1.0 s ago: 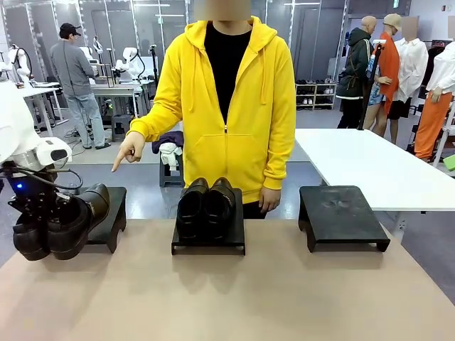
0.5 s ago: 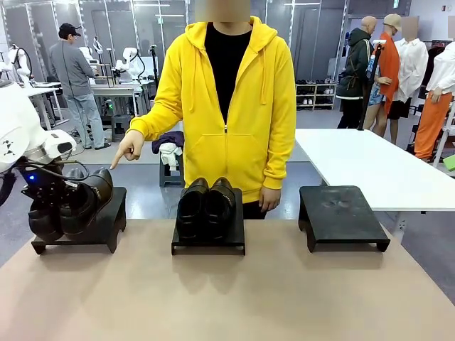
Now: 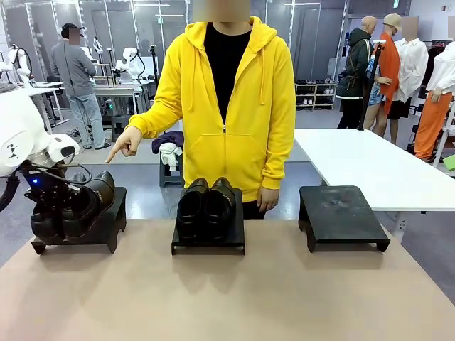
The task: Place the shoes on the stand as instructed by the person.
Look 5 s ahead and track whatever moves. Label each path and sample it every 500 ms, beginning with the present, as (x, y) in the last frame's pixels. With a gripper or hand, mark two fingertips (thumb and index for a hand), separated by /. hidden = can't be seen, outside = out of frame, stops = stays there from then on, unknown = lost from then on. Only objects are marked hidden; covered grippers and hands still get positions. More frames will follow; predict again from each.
human hand on the left: (129, 154)/(107, 162) (129, 155)/(108, 164) (129, 154)/(107, 162) (130, 152)/(107, 160) (131, 151)/(107, 159) (132, 151)/(111, 158) (133, 148)/(125, 151) (160, 170)/(155, 174) (187, 193)/(183, 198) (189, 197)/(185, 202) (194, 196)/(191, 201)
human hand on the right: (258, 205)/(260, 211) (257, 205)/(259, 211) (257, 206)/(259, 211) (258, 206)/(259, 212) (259, 206)/(260, 212) (260, 206)/(261, 212) (260, 206)/(262, 212) (261, 206)/(263, 212) (262, 207)/(264, 213) (265, 207)/(267, 213) (270, 206)/(273, 211)
robot's left gripper: (67, 213)/(64, 213) (67, 215)/(65, 215) (72, 212)/(70, 212) (72, 210)/(70, 210) (74, 212)/(71, 212) (79, 211)/(65, 211) (82, 208)/(60, 208) (85, 204)/(54, 205) (85, 206)/(54, 206) (85, 206)/(54, 206) (82, 200)/(52, 201)

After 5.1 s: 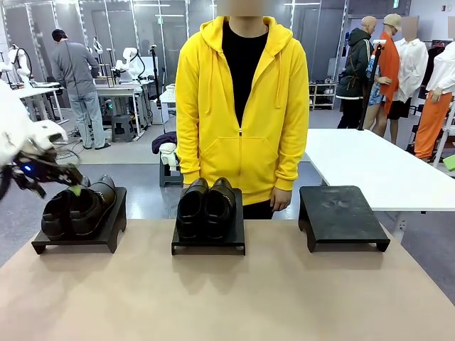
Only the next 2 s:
human hand on the left: (195, 195)/(192, 201) (186, 200)/(182, 206) (178, 206)/(173, 211) (170, 212)/(165, 216) (165, 213)/(160, 217)
human hand on the right: (272, 205)/(274, 211) (261, 205)/(263, 211) (252, 206)/(253, 212) (243, 208)/(245, 213) (242, 210)/(244, 215)
robot's left gripper: (77, 193)/(46, 195) (18, 165)/outside outside outside outside

